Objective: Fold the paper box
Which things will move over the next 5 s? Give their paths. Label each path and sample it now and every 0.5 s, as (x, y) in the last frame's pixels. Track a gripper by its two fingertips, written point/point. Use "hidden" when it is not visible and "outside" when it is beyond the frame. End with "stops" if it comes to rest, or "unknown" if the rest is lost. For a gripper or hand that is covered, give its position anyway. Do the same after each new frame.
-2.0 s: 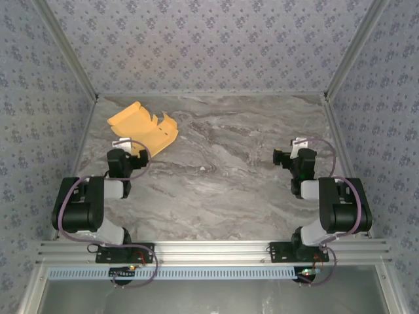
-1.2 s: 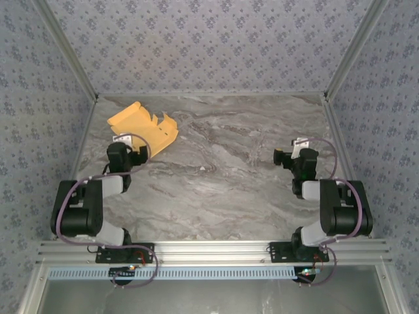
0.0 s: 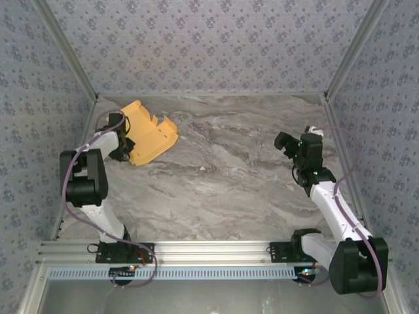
yellow paper box: (143, 132) (143, 132) (144, 132) (145, 135) (199, 140) (201, 138) (201, 137) (196, 138) (204, 142) (214, 166) (225, 181)
robot's left gripper: (121, 156)/(126, 152) (120, 162)/(132, 149) (127, 152)/(139, 140) (146, 164)/(148, 162) (177, 157)/(178, 155) (176, 152)/(176, 151) (177, 151)/(177, 151) (176, 156)/(177, 148) (132, 152)/(143, 133) (160, 136)/(179, 133) (195, 144)/(209, 156)
robot's right gripper: (282, 136)/(303, 147) (271, 131)/(292, 140) (268, 132)/(290, 140) (258, 133)/(277, 143) (214, 142)/(226, 156) (225, 144)/(234, 163) (227, 144)/(233, 164) (216, 149)/(217, 152) (232, 137)/(232, 137) (237, 149)/(238, 149) (241, 154)/(241, 154)

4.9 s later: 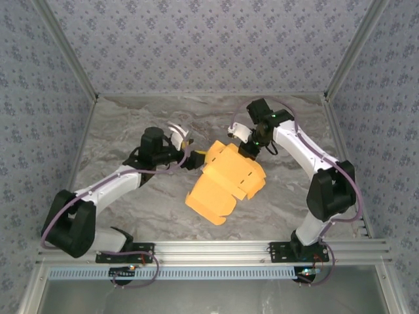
yellow paper box: (225, 180) (227, 185) (231, 178) (236, 163) (237, 159) (236, 161) (237, 165) (237, 168) (239, 167) (242, 163) (243, 159)
robot's left gripper: (193, 141)/(206, 153) (204, 154)/(212, 162) (207, 153)/(207, 153) (205, 149)/(205, 149) (205, 147)/(206, 147) (205, 151)/(205, 151) (209, 152)/(209, 152) (208, 155)/(208, 155) (198, 153)/(206, 156) (190, 154)/(200, 160) (203, 155)/(211, 163)
robot's right gripper: (241, 153)/(241, 153) (240, 156)/(240, 156) (238, 152)/(245, 144) (229, 138)/(241, 135) (212, 160)/(222, 159) (228, 158)/(239, 159) (231, 132)/(238, 148) (238, 131)/(241, 145) (233, 137)/(233, 138) (229, 136)/(230, 137) (231, 141)/(231, 142)

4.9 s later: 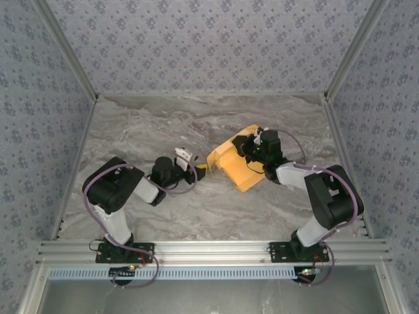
yellow paper box: (243, 159) (245, 161) (246, 162) (246, 163) (245, 164) (245, 167) (241, 173) (235, 177) (231, 178) (229, 180) (227, 183)
robot's left gripper: (198, 158)/(207, 165) (209, 156)/(216, 164) (210, 163)/(218, 173) (213, 158)/(219, 165) (214, 159)/(219, 163) (217, 159)/(223, 163) (218, 157)/(223, 160) stops
robot's right gripper: (231, 140)/(231, 141) (232, 141)/(232, 142) (232, 142)/(232, 143) (232, 143)/(232, 143) (231, 144)/(231, 145) (234, 148)/(234, 149) (233, 154)/(233, 155) (232, 157)/(233, 163) (246, 150)/(256, 160) (227, 144)/(239, 144) (218, 154)/(226, 154)

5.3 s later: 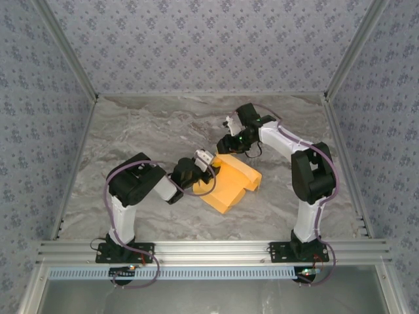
yellow paper box: (227, 183) (226, 181) (223, 182) (223, 183) (225, 184) (225, 185) (224, 188) (222, 189) stops
robot's left gripper: (214, 158)/(220, 163) (208, 154)/(214, 160) (216, 153)/(219, 156) (220, 157)/(222, 159) (220, 157)/(221, 157) (221, 157)/(223, 159) (215, 163)/(221, 168) (201, 163)/(211, 170) (200, 164)/(210, 170) (199, 162)/(209, 167) (197, 160)/(207, 164)
robot's right gripper: (218, 153)/(225, 152) (218, 152)/(224, 152) (218, 154)/(224, 154) (219, 155)/(224, 156) (219, 154)/(224, 155) (221, 155)/(227, 156) (223, 159)/(229, 160) (223, 161)/(232, 161) (217, 158)/(231, 157) (212, 163)/(226, 159) (217, 167)/(225, 163)

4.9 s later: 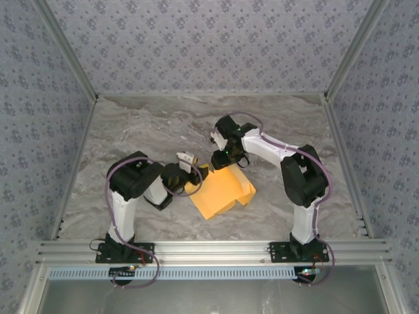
yellow paper box: (221, 189) (220, 192) (229, 188) (238, 196) (239, 194) (238, 194) (239, 193) (240, 191) (236, 177) (237, 171) (238, 170)
robot's left gripper: (197, 160)/(208, 165) (190, 145)/(199, 148) (186, 134)/(192, 141) (206, 162)/(208, 177) (216, 169)/(217, 185) (218, 167)/(219, 182) (221, 171)/(222, 183) (222, 170)/(223, 179) (216, 162)/(219, 169) (213, 161)/(217, 167) (212, 162)/(216, 166)
robot's right gripper: (217, 167)/(225, 163) (217, 168)/(224, 164) (222, 168)/(226, 159) (225, 182)/(226, 171) (224, 180)/(224, 169) (224, 180)/(224, 170) (223, 181)/(223, 170) (222, 182)/(223, 167) (250, 152)/(262, 139) (276, 149)/(287, 149) (270, 149)/(280, 146)

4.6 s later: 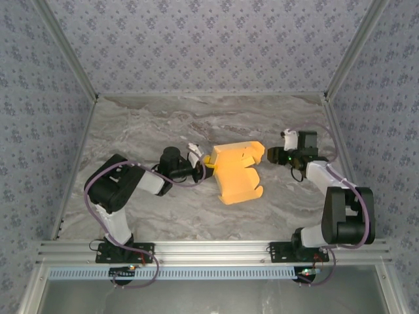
yellow paper box: (237, 170) (238, 169) (240, 169) (241, 167) (244, 165) (246, 162) (247, 164) (235, 172) (223, 180) (223, 183) (221, 186)
robot's left gripper: (213, 160)/(217, 166) (213, 161)/(216, 166) (215, 160)/(218, 165) (216, 159)/(219, 164) (219, 158)/(223, 164) (221, 157)/(225, 163) (220, 157)/(225, 162) (210, 154)/(214, 161) (204, 164)/(207, 171) (205, 166)/(207, 174) (205, 168)/(207, 176)
robot's right gripper: (268, 152)/(278, 152) (273, 148)/(282, 145) (260, 151)/(266, 146) (250, 155)/(254, 150) (249, 149)/(255, 146) (252, 142)/(255, 141) (253, 144)/(264, 141) (246, 154)/(258, 138) (247, 170)/(250, 150) (243, 174)/(241, 159) (241, 176)/(239, 167)

